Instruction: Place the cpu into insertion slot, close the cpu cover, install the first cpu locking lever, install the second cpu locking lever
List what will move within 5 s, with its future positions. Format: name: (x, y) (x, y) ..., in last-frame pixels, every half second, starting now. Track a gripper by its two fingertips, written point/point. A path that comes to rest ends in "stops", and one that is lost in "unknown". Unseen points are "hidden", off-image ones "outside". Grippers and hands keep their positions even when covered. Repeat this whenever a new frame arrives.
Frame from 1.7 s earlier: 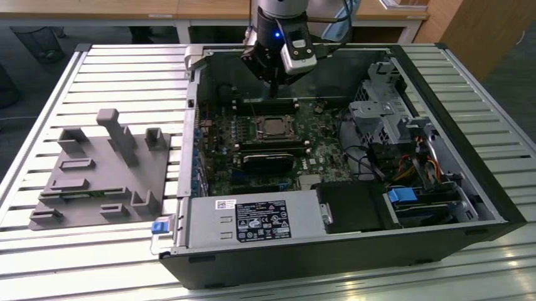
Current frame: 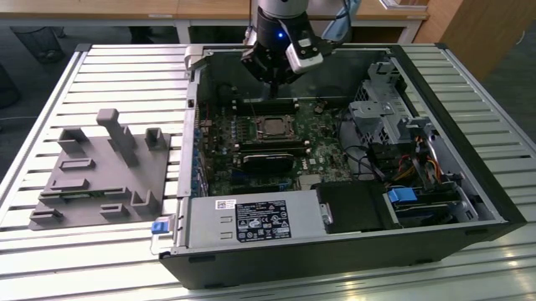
gripper: (273, 102)/(273, 102) (273, 102)/(273, 102) (273, 102)/(272, 102) (272, 102)/(272, 102) (271, 103)/(271, 103) (265, 104)/(265, 104) (264, 105)/(263, 105) (264, 107)/(263, 107) (262, 108)/(262, 108) stops

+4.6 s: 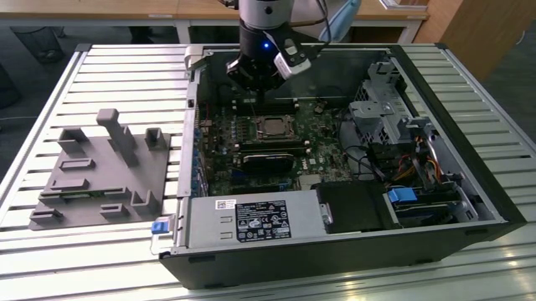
gripper: (260, 108)/(260, 108) (260, 108)/(259, 108) (260, 109)/(259, 109) (258, 109)/(257, 109) (253, 110)/(253, 110) (250, 110)/(250, 110) (246, 110)/(246, 110) stops

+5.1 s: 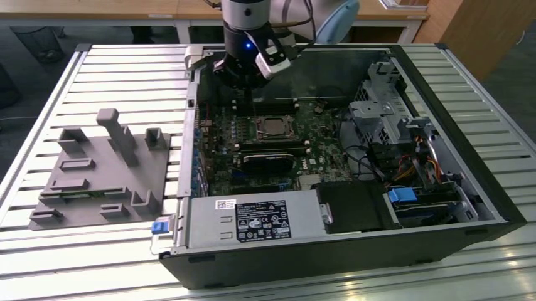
metal CPU locking lever: (254, 107) (255, 107) (260, 108) (266, 109) stops
gripper: (249, 106)/(248, 106) (253, 106)/(252, 106) (257, 106)/(257, 106) (262, 106)/(261, 106) (263, 107)/(263, 107) (264, 107)/(263, 107) (264, 107)/(264, 107) (264, 106)/(264, 106) (265, 107)/(265, 107) (268, 109)/(267, 109) (270, 109)/(270, 109)

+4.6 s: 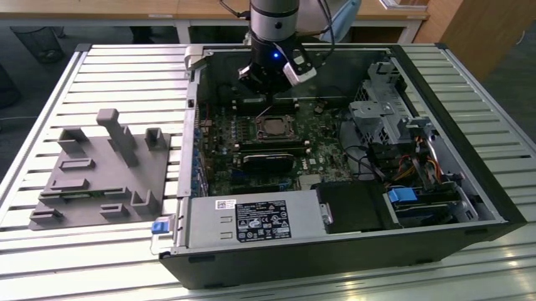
gripper: (269, 109)/(268, 109) (270, 109)/(270, 109) (271, 109)/(270, 109) (272, 110)/(271, 110) (273, 111)/(273, 111) (275, 111)/(275, 111) (277, 112)/(277, 112) stops

